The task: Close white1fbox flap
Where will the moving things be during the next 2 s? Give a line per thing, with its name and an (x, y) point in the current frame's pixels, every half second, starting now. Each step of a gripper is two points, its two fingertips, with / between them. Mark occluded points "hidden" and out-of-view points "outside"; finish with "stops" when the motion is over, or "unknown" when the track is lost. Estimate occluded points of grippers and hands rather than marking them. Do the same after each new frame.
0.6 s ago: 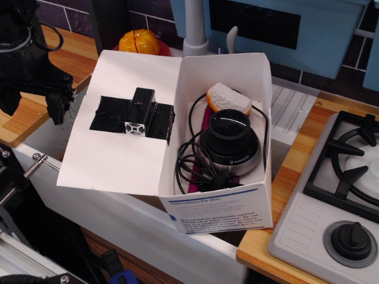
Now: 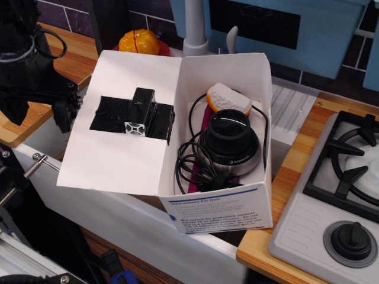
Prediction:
white cardboard box flap: (123, 122) (124, 116) (126, 105) (146, 101) (179, 106)
black robot gripper: (18, 124)/(65, 133) (26, 108)/(72, 116) (32, 80)/(79, 90) (73, 57)/(123, 63) (131, 60)/(186, 60)

